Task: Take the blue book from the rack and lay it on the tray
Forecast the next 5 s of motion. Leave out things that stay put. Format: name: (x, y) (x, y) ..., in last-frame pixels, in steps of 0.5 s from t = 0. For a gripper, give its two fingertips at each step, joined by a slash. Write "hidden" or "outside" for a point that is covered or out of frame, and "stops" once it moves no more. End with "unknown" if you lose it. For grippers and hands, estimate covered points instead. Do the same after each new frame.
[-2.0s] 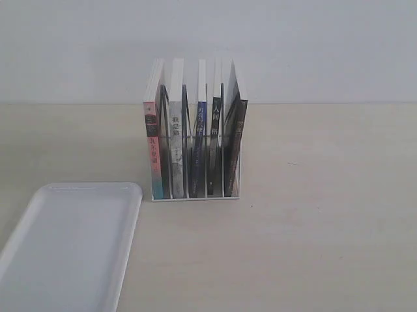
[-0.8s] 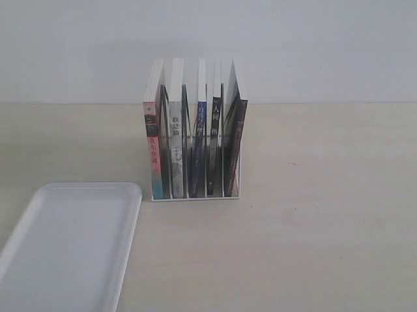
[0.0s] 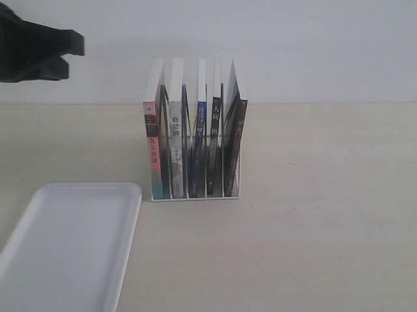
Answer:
pink and teal book: (155, 129) (155, 129) (155, 129) (154, 129) (153, 129) (150, 129) (146, 113) (143, 99) (143, 98) (150, 118) (155, 122)
black robot gripper: (83, 45)/(66, 70) (145, 12)/(122, 37) (158, 37)/(137, 59) (170, 62)/(152, 82) (178, 79)/(160, 97) (179, 84)/(156, 103) (170, 52)/(147, 75) (163, 24)/(139, 51) (167, 21)/(142, 48) (177, 48)/(151, 71) (181, 63)/(157, 85)

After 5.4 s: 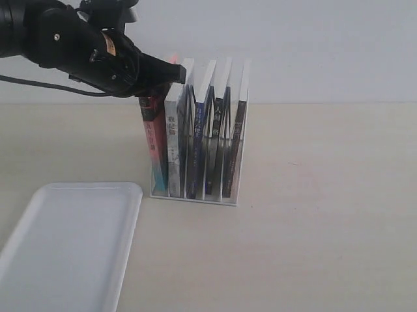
black robot gripper: (184, 75)/(162, 96) (182, 81)/(157, 101) (180, 88)/(155, 110) (166, 68)/(145, 88) (167, 62)/(150, 81) (178, 64)/(165, 84) (188, 74)/(175, 93) (190, 72)/(179, 90) (191, 70)/(181, 89) (204, 83)/(193, 98) (205, 96)/(189, 110)

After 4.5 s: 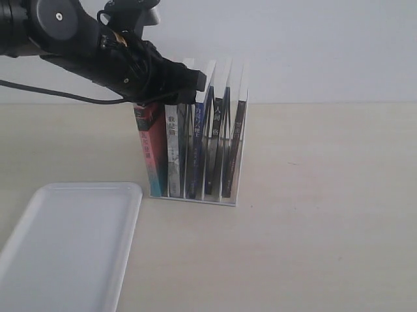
white book with cat cover: (179, 128) (179, 128) (178, 129) (178, 125) (177, 120) (178, 125) (178, 131) (178, 130) (177, 131) (168, 143) (166, 145)
black robot gripper: (204, 83)/(193, 98) (205, 96)/(189, 110) (199, 95)/(182, 109) (197, 80)/(180, 94) (195, 66)/(177, 79) (195, 68)/(177, 80) (197, 81)/(178, 89) (196, 84)/(174, 87) (195, 85)/(172, 85) (195, 89)/(173, 78) (193, 91)/(172, 73)

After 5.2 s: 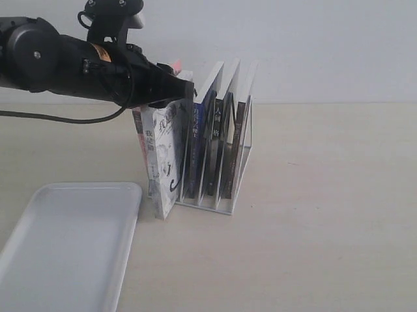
blue book: (203, 129) (203, 129) (203, 129) (203, 129) (203, 129) (203, 129) (203, 129) (202, 129) (200, 129) (198, 110) (194, 68)
black robot gripper: (192, 91)/(171, 73) (169, 70)/(150, 45) (178, 69)/(159, 49) (226, 54)/(208, 61) (244, 50)/(222, 69) (241, 63)/(216, 80) (241, 76)/(216, 91) (240, 83)/(213, 98) (239, 89)/(211, 102) (232, 67)/(204, 80) (216, 14)/(191, 28)

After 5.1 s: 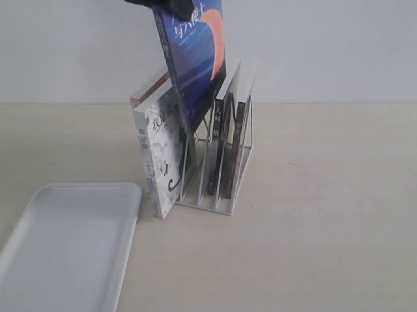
blue book: (193, 57) (169, 38) (90, 26) (23, 31) (8, 107) (9, 172) (2, 156) (13, 148) (31, 162) (49, 175) (47, 170)

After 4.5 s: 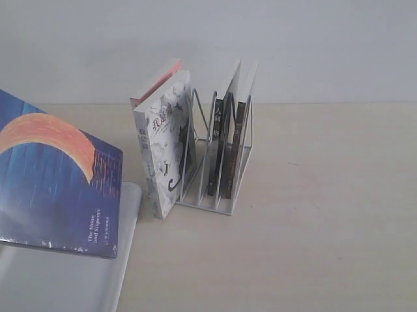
blue book: (49, 175) (47, 170) (44, 165) (34, 167) (20, 172) (18, 180) (19, 183) (16, 173) (13, 167) (17, 185) (22, 204)

